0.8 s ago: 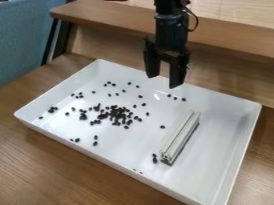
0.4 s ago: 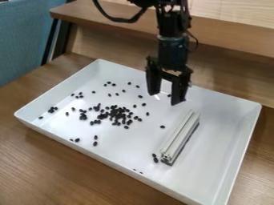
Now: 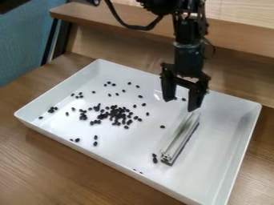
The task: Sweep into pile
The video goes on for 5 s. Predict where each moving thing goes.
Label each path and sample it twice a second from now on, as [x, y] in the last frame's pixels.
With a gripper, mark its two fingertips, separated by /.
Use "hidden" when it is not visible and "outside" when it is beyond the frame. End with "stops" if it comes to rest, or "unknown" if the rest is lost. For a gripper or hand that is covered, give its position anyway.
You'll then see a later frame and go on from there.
silver aluminum sweeper bar: [181, 137] [181, 137] [181, 137] [181, 137] [178, 137] [159, 127] [129, 114] [95, 106] [91, 106] [96, 107] [98, 108]
black beans: [110, 113] [110, 113] [110, 113] [110, 113] [110, 113] [109, 113] [101, 111] [83, 107] [78, 106] stops
black robot gripper: [170, 100]/[193, 110] [171, 114]/[197, 124] [169, 126]/[197, 137] [175, 132]/[192, 140] [174, 132]/[188, 140] [155, 122]/[168, 130] [125, 109]/[137, 117] [92, 101]/[104, 108] [87, 99]/[103, 107] [94, 96]/[115, 103] [105, 85]/[128, 91]

